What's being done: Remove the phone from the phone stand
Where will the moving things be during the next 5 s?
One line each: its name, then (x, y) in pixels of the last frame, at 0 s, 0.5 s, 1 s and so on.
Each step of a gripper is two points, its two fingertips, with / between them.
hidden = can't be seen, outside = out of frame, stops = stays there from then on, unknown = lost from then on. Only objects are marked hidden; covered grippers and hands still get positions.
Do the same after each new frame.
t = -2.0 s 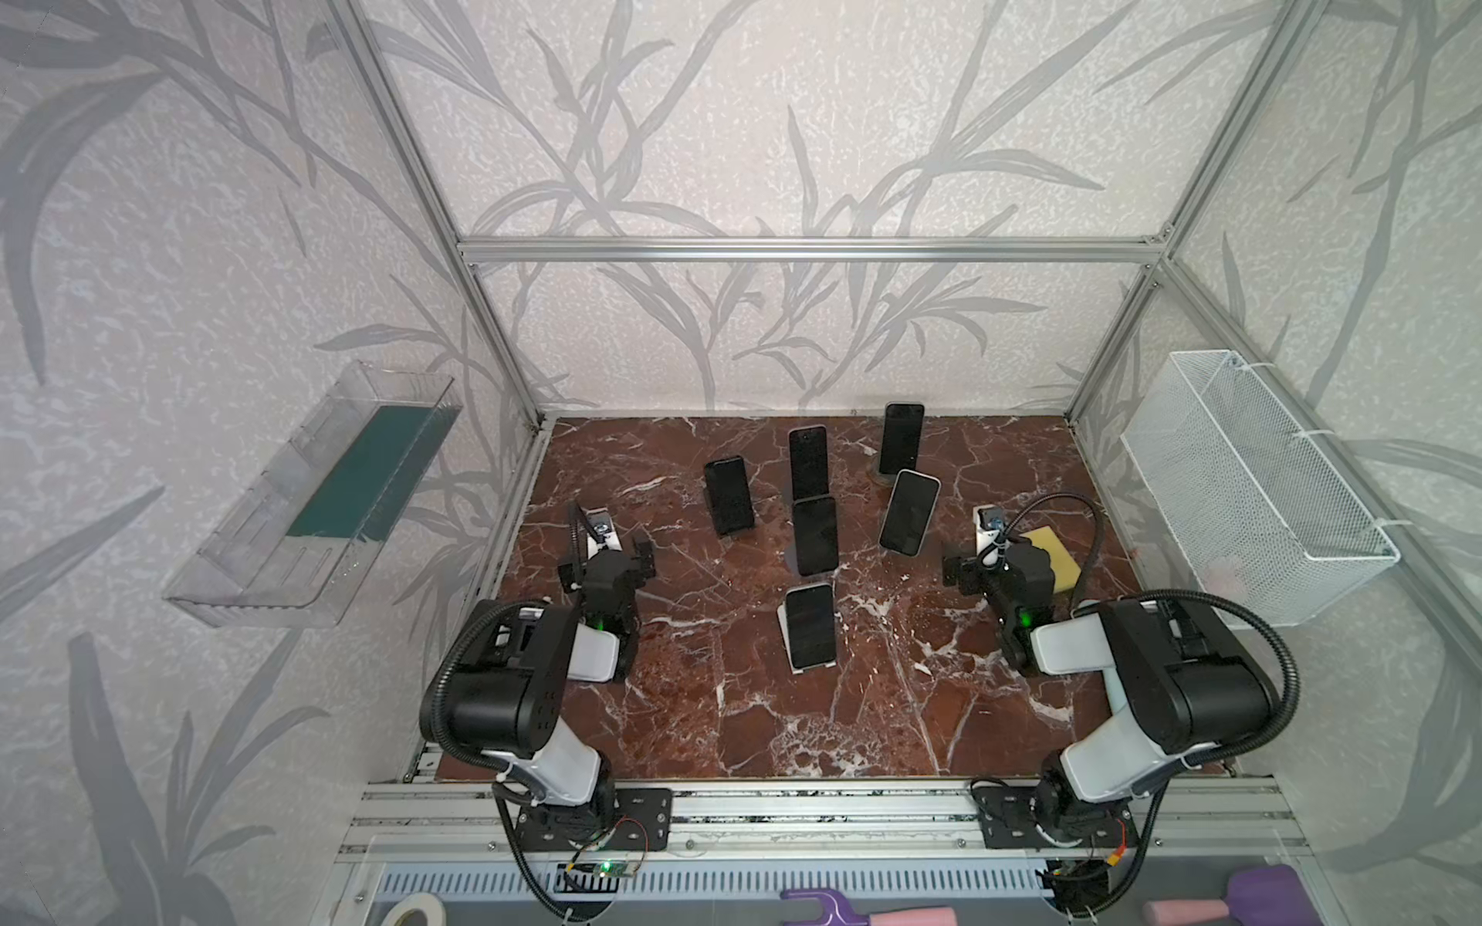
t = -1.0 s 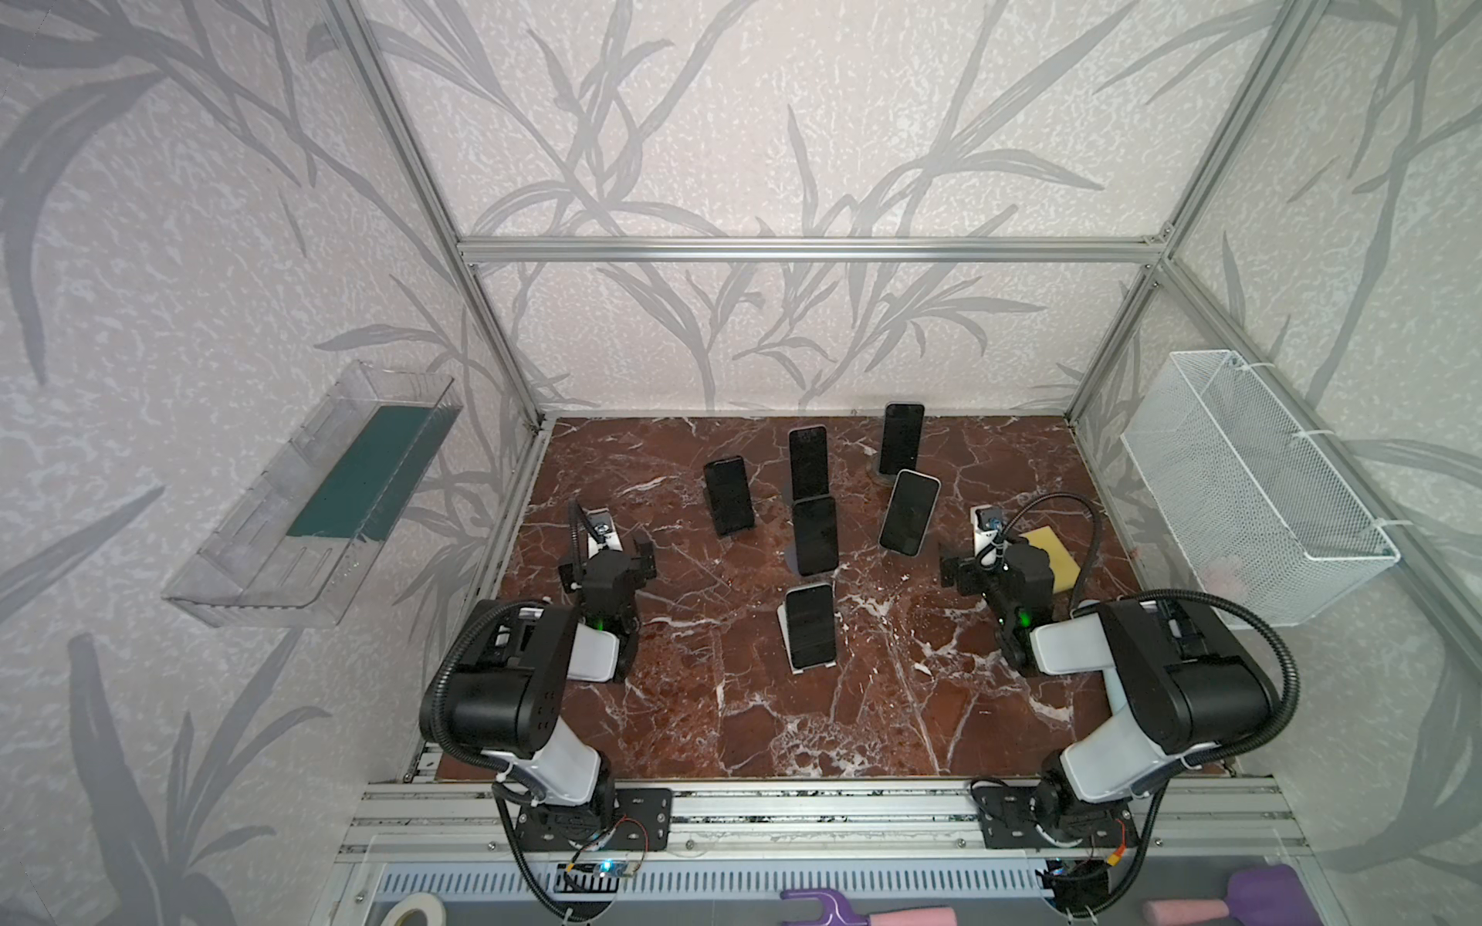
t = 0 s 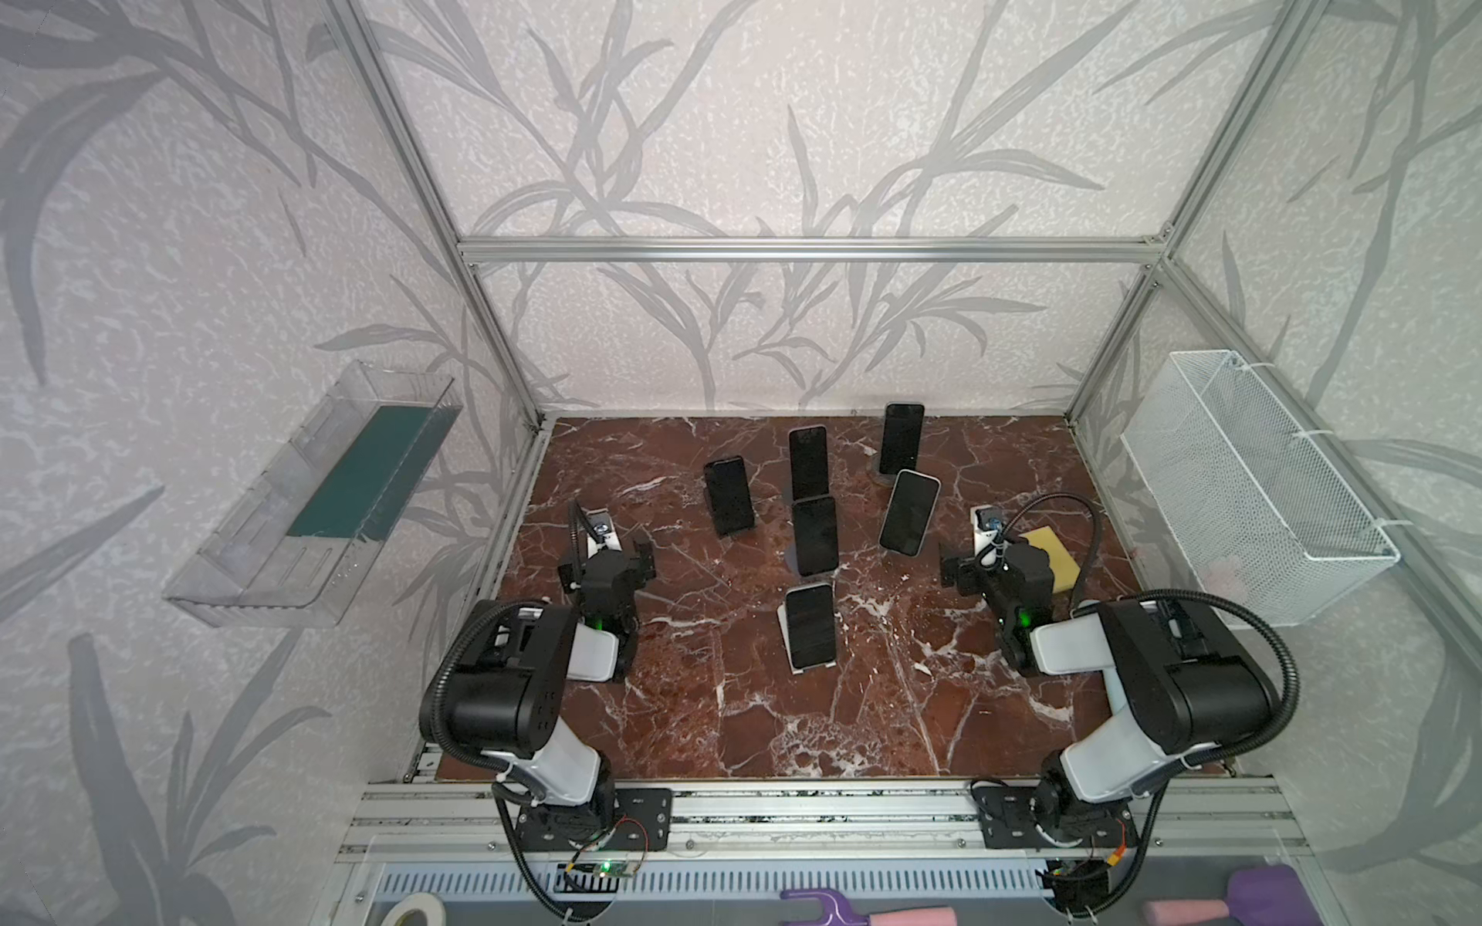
left gripper: (567, 563)/(646, 546) (578, 493)/(629, 509) (589, 441)/(619, 480) (637, 432)/(658, 472) (672, 447)/(687, 487) (705, 458)/(714, 497) stops
right gripper: (947, 553)/(966, 586) (983, 511)/(988, 550) (996, 489)/(992, 533) (913, 546)/(924, 588) (894, 537)/(905, 581) (893, 503)/(906, 542) (887, 475)/(918, 503) (889, 484)/(926, 507) stops

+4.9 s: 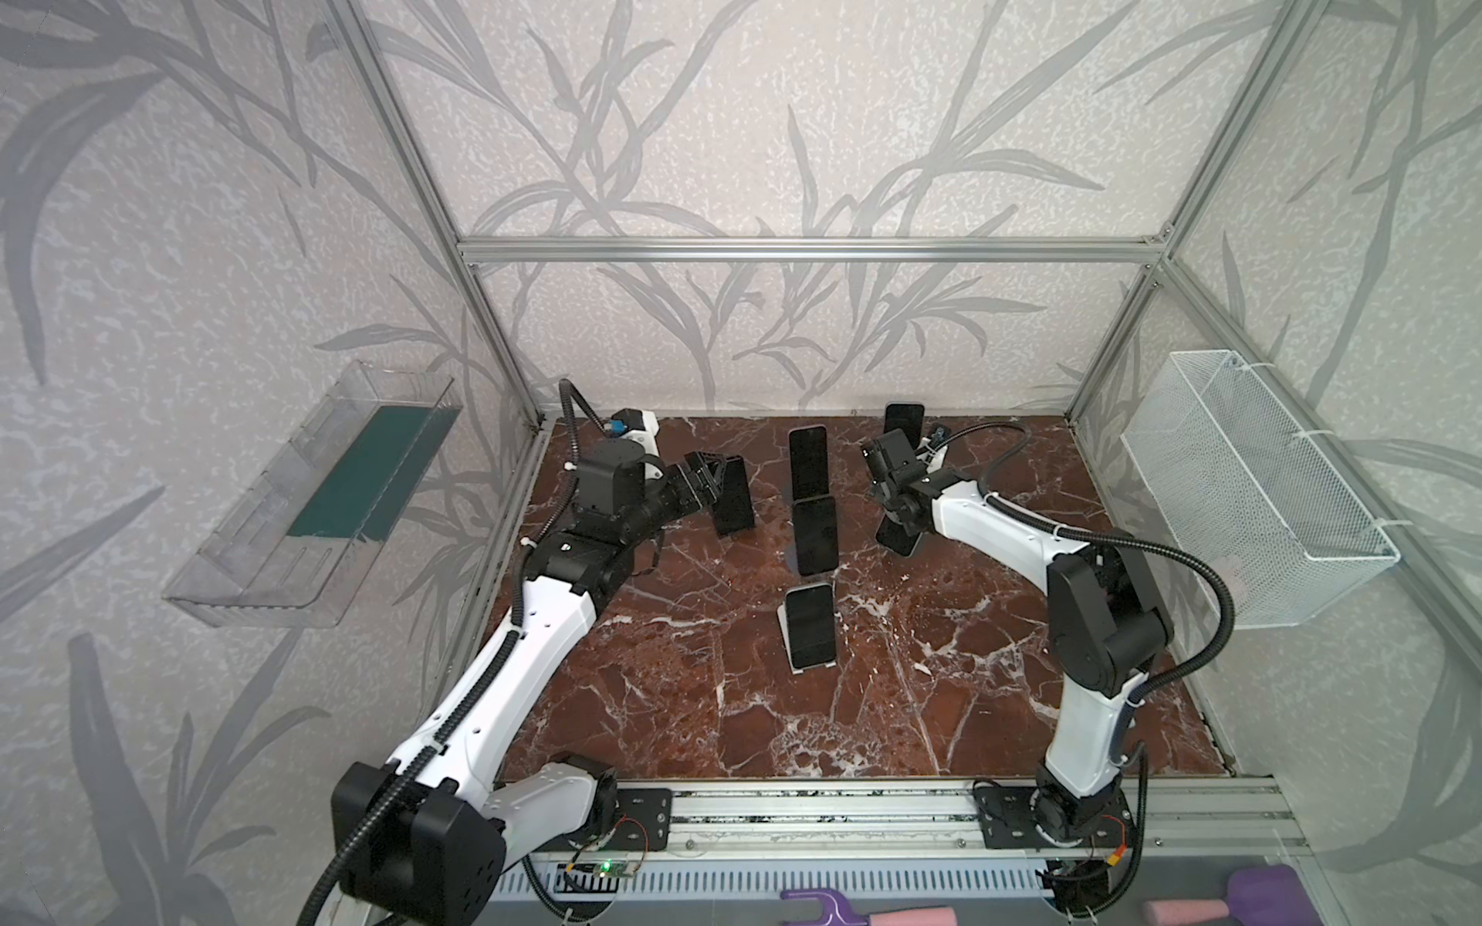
black phone with light rim: (905, 514) (904, 514) (903, 514) (903, 509) (912, 502) (935, 556) (916, 615) (898, 653) (892, 653) (886, 645) (883, 644)
right gripper: (880, 491)/(924, 512) (880, 494)/(924, 515) (880, 500)/(924, 521) (882, 502)/(924, 519) (892, 493)/(933, 505) (912, 546)/(956, 553) (889, 593)/(938, 595) (873, 623)/(922, 620) (868, 620)/(917, 618) (861, 613)/(909, 610) (858, 613)/(909, 610)

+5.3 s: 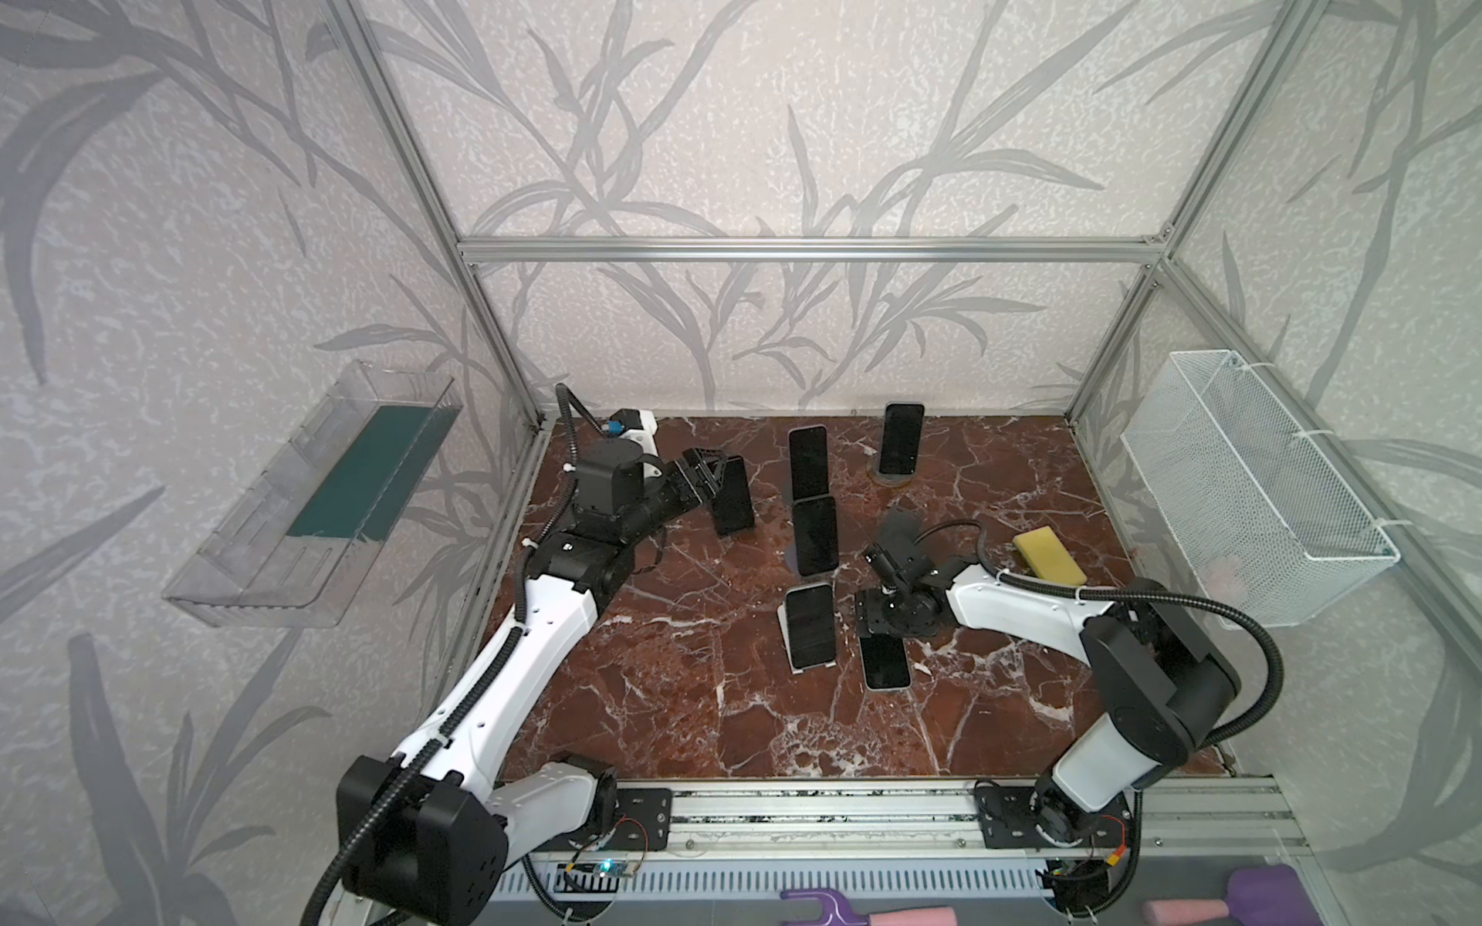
right gripper: (857, 613)/(910, 611) (865, 571)/(911, 580) (874, 529)/(912, 548) (872, 525)/(909, 546) (874, 529)/(911, 549) (874, 528)/(912, 547) (876, 528)/(911, 545) (883, 530)/(915, 544) (888, 528)/(920, 542) stops

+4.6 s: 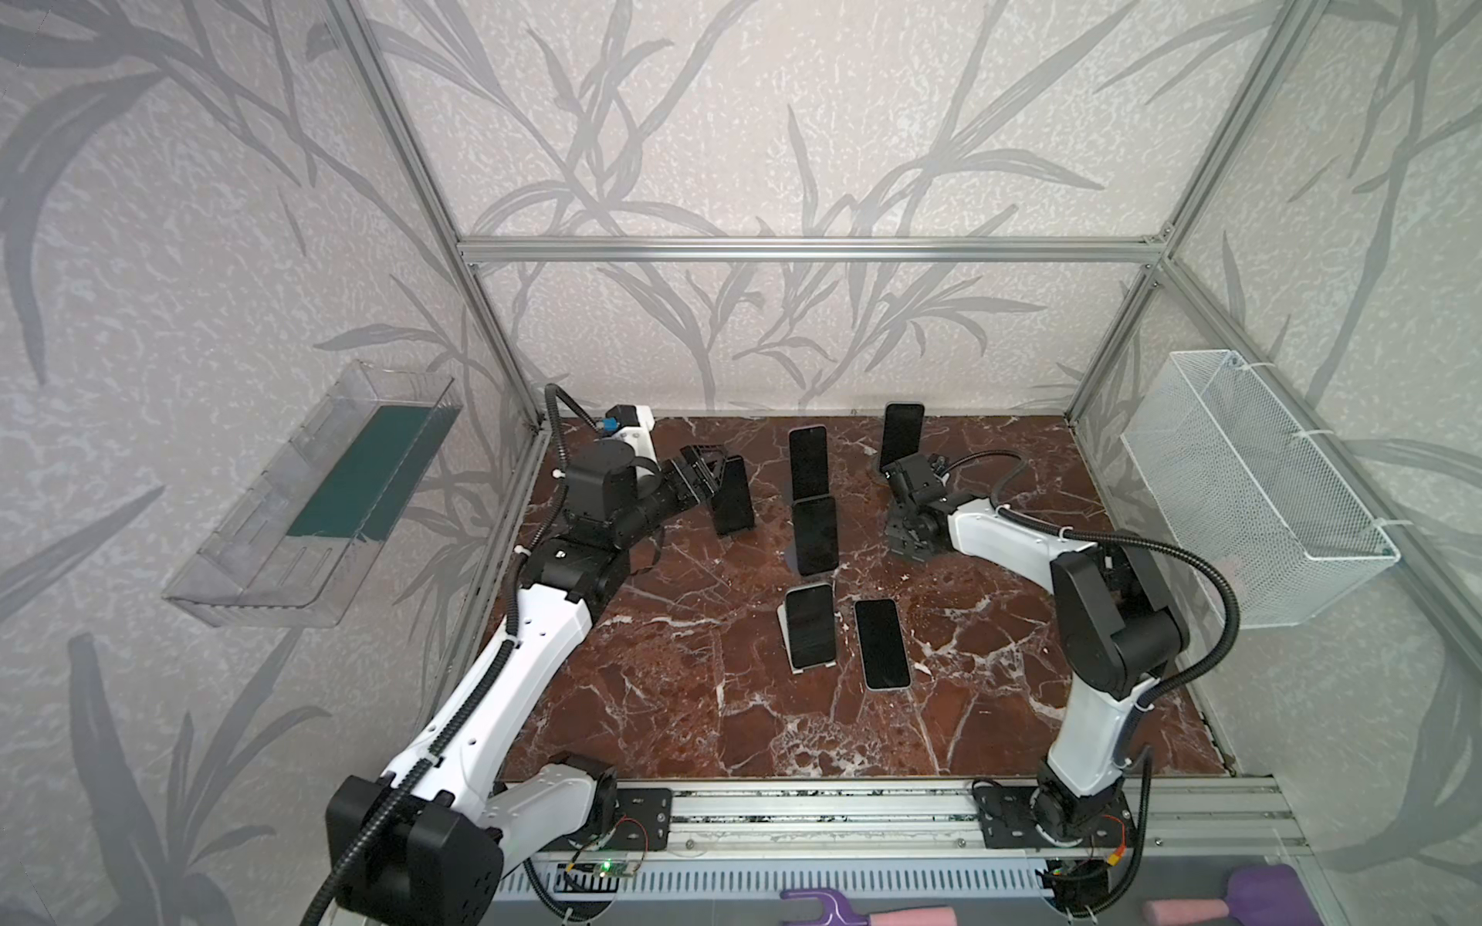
dark grey phone stand: (905, 535) (910, 535) (941, 506) (967, 484) stops
left gripper: (711, 449)/(725, 484) (711, 449)/(725, 484) (717, 450)/(730, 485) (722, 451)/(734, 486) (722, 451)/(734, 486) (709, 451)/(721, 486) (671, 449)/(685, 482) stops
right gripper: (892, 528)/(922, 542) (896, 528)/(926, 542) (928, 494)/(957, 508) (955, 467)/(984, 481) (966, 447)/(986, 470) (949, 459)/(955, 498) (896, 563)/(908, 609) (855, 609)/(864, 662) (790, 607)/(822, 648) (785, 610)/(826, 639) (780, 613)/(830, 630)

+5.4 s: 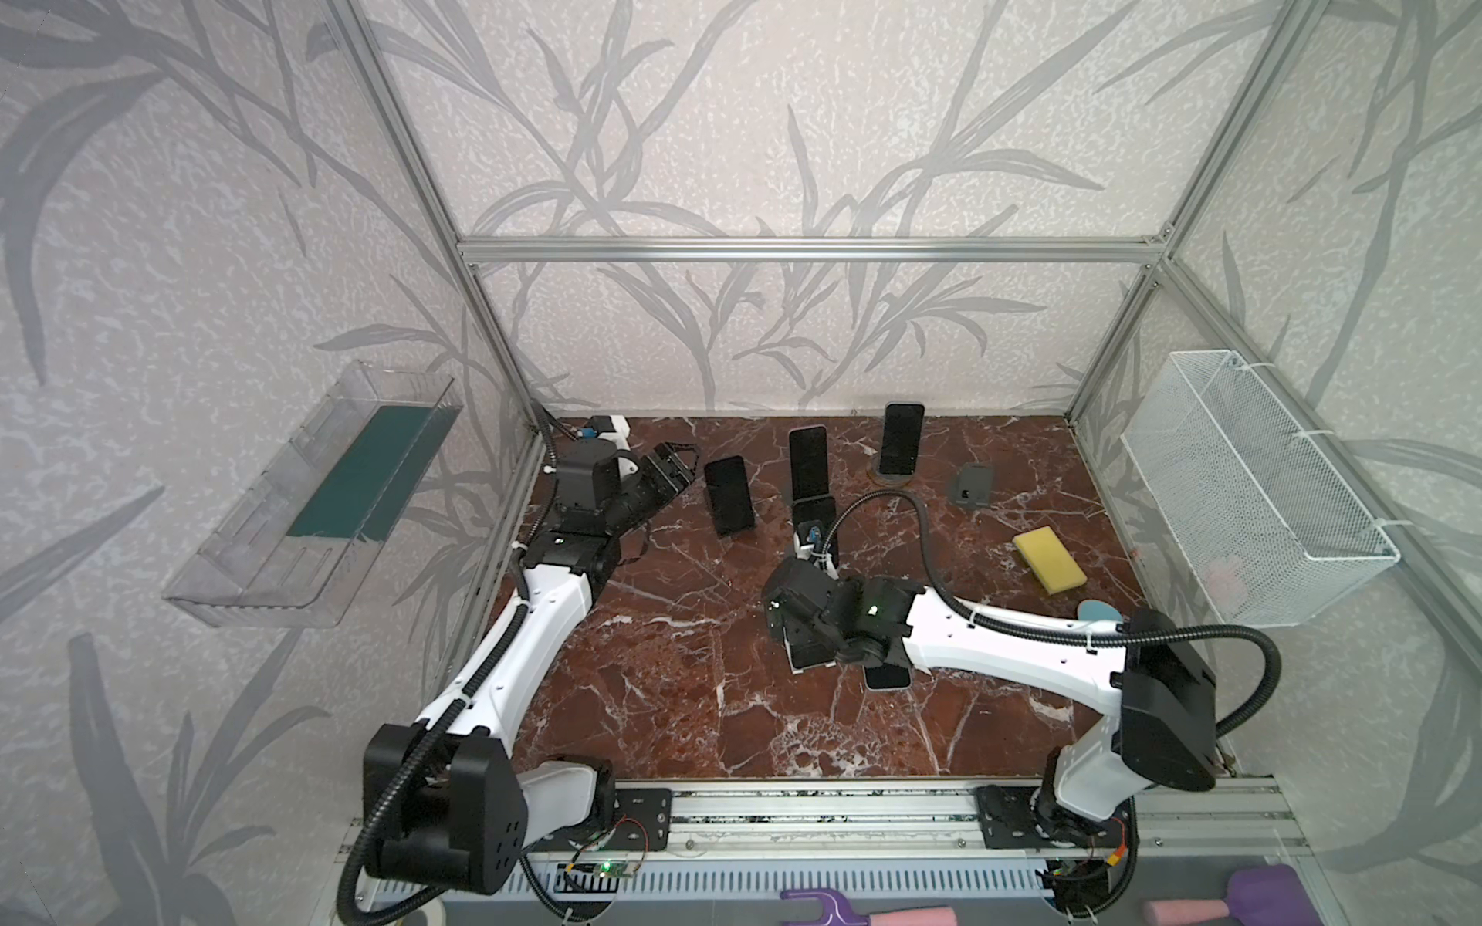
black phone: (811, 625) (811, 625) (811, 625) (812, 620) (856, 613) (947, 611) (970, 632) (956, 639) (952, 641) stops
left gripper: (678, 449)/(692, 479) (680, 448)/(694, 478) (681, 446)/(696, 476) (681, 443)/(697, 473) (687, 444)/(702, 473) (702, 447)/(713, 475) (743, 463)/(753, 493) stops
right gripper: (776, 616)/(834, 623) (777, 617)/(835, 621) (780, 619)/(836, 619) (785, 617)/(837, 614) (831, 613)/(881, 610) (924, 613)/(972, 611) (947, 620)/(996, 618) (933, 623)/(982, 620) (926, 618)/(977, 616) stops

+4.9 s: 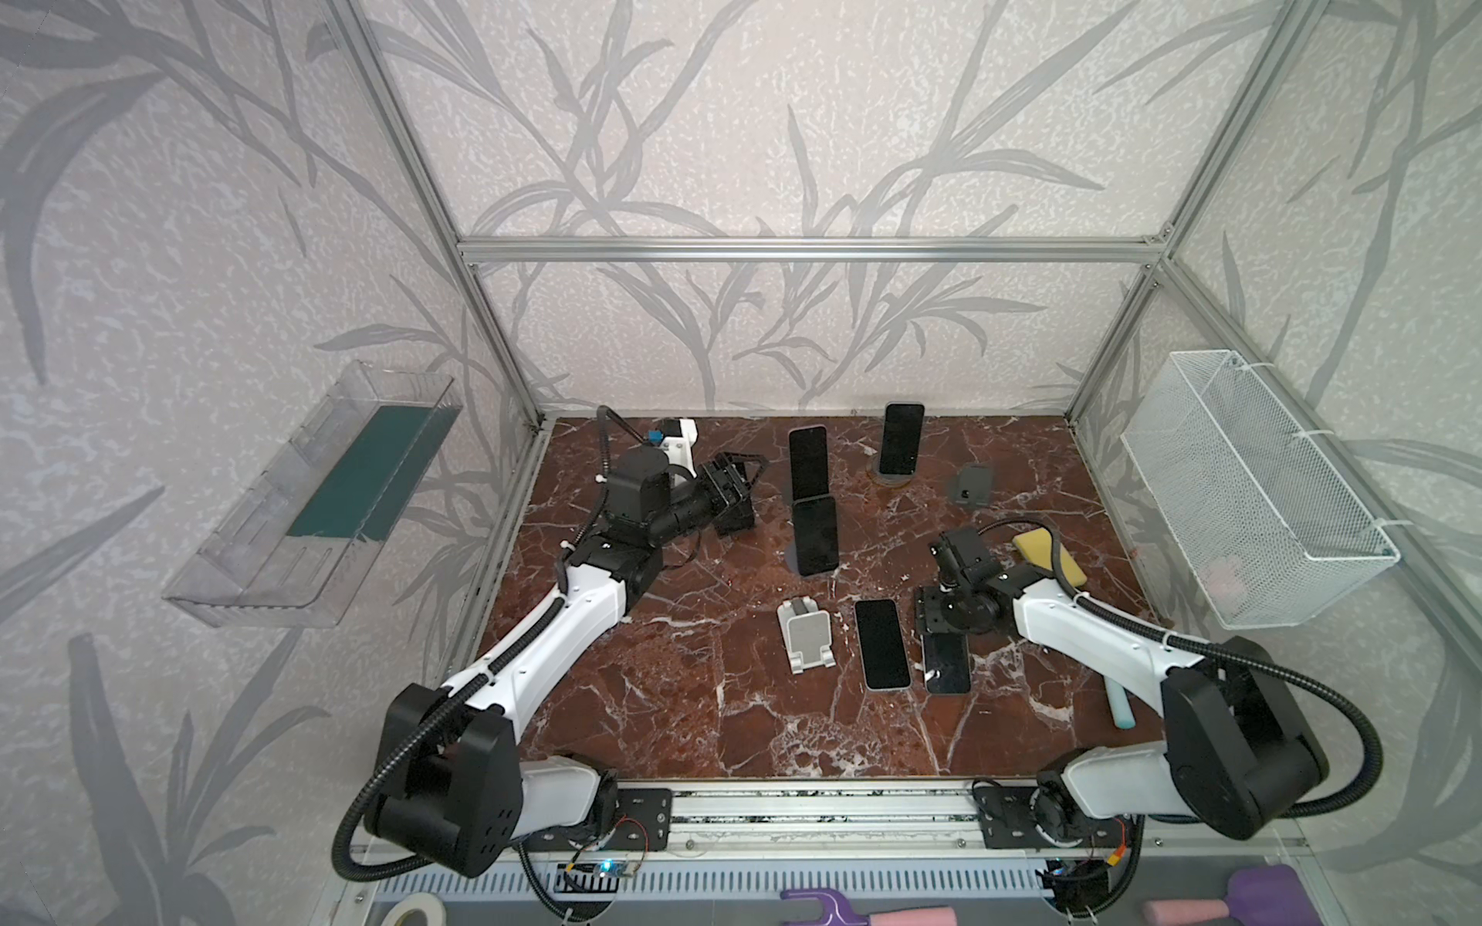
white phone stand: (806, 634) (806, 634) (806, 634) (806, 634) (806, 634) (806, 634) (806, 634) (818, 620) (838, 595) (979, 507) (1017, 461)
left gripper: (743, 461)/(753, 491) (743, 461)/(753, 491) (746, 461)/(755, 491) (735, 461)/(745, 491) (724, 461)/(734, 490) (715, 461)/(724, 488) (713, 461)/(722, 488) (715, 459)/(725, 488) (718, 456)/(729, 486) stops
right gripper: (917, 613)/(968, 611) (910, 616)/(966, 613) (903, 607)/(963, 604) (913, 569)/(939, 591) (904, 553)/(904, 597) (825, 613)/(834, 658) (783, 637)/(802, 674) (799, 624)/(826, 654) (829, 611)/(859, 632) (963, 498)/(986, 530) (1005, 442)/(1023, 475)

